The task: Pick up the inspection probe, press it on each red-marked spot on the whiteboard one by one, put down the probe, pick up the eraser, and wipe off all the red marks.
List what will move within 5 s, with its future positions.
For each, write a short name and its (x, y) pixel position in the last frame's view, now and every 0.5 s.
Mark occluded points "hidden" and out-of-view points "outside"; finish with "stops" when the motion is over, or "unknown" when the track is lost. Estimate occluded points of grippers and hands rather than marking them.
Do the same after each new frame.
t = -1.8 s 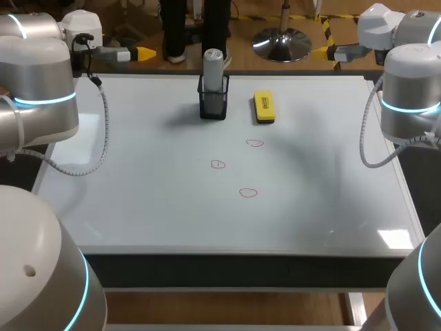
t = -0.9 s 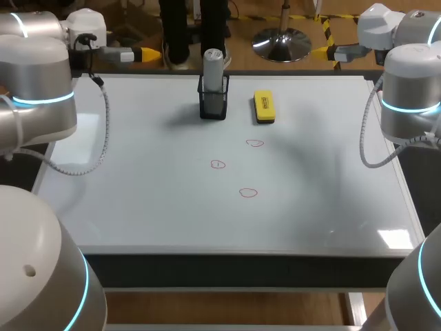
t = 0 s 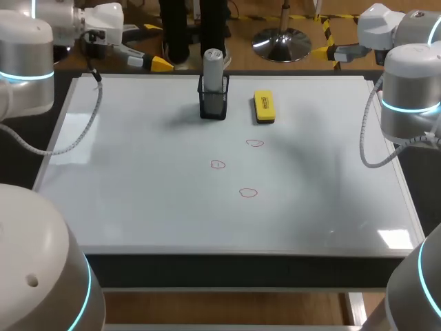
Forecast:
grey cylindrical inspection probe: (214, 82) (214, 82) (214, 82) (214, 82) (214, 82) (214, 82) (214, 81) (213, 77) (212, 69) (210, 55) (205, 41)
robot's left gripper: (167, 47) (182, 48) (197, 51) (207, 58) (214, 64) (220, 66) (222, 67) (221, 66) (220, 54) (218, 38) (216, 24)

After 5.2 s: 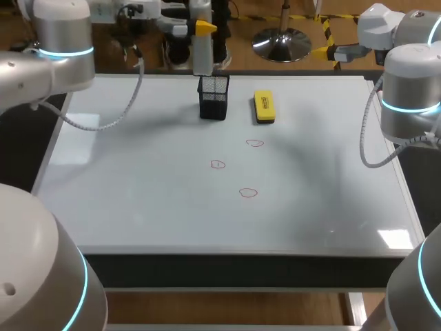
grey cylindrical inspection probe: (201, 35) (170, 40) (140, 53) (128, 67) stops
robot's left gripper: (209, 18) (175, 21) (143, 35) (133, 50) stops
robot's right gripper: (334, 37) (334, 37) (334, 37) (334, 37) (334, 37) (320, 44) (306, 49) (301, 50) (301, 47) (295, 51) (289, 60)

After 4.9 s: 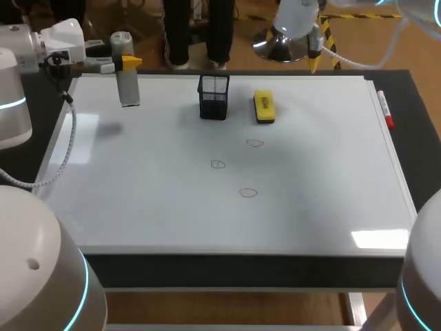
yellow whiteboard eraser: (264, 107) (264, 107) (264, 107) (264, 107) (264, 107) (264, 107) (264, 107) (265, 104) (278, 99) (308, 104) (328, 119)
robot's right gripper: (290, 57) (284, 75) (276, 82) (276, 83) (266, 92) (265, 100) (265, 105) (264, 105) (280, 97) (311, 102) (332, 118)

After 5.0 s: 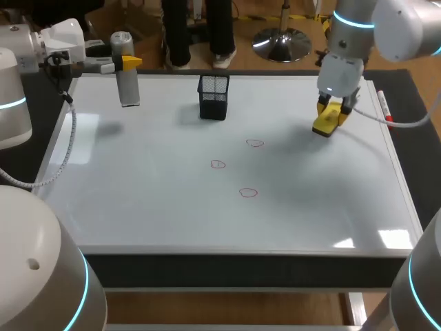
grey cylindrical inspection probe: (125, 69) (125, 69) (125, 69) (131, 76) (148, 92) (172, 112) (193, 125) (209, 130) (214, 134) (211, 132) (207, 130)
robot's left gripper: (131, 51) (131, 51) (131, 51) (134, 54) (151, 76) (180, 95) (201, 109) (217, 115) (222, 119) stops

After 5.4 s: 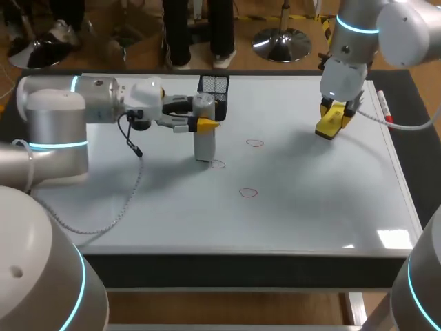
grey cylindrical inspection probe: (204, 128) (178, 131) (151, 134) (123, 140) (98, 147) (95, 148) stops
yellow whiteboard eraser: (331, 121) (331, 121) (331, 121) (331, 121) (331, 121) (331, 121) (316, 125) (276, 133) (238, 142) (214, 151) (206, 158)
robot's left gripper: (212, 111) (186, 108) (158, 114) (125, 121) (100, 129) stops
robot's right gripper: (335, 120) (335, 120) (335, 120) (335, 120) (335, 120) (335, 120) (325, 121) (284, 127) (239, 138) (213, 149) (205, 155)

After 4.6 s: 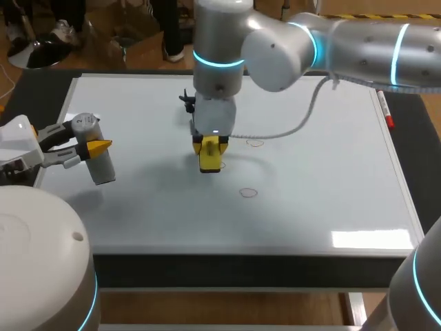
grey cylindrical inspection probe: (94, 149) (94, 149) (94, 149) (94, 149) (94, 149) (94, 149) (94, 149) (94, 149) (94, 149) (99, 145) (124, 131)
yellow whiteboard eraser: (210, 153) (205, 159) (211, 160) (222, 160) (238, 158) (257, 149) (296, 145) (331, 149) (341, 152) stops
robot's left gripper: (97, 130) (97, 130) (97, 130) (97, 130) (97, 130) (97, 130) (97, 130) (97, 130) (97, 130) (98, 130) (128, 114)
robot's right gripper: (211, 151) (204, 156) (209, 158) (221, 158) (237, 156) (255, 145) (299, 142) (336, 145) (347, 152) stops

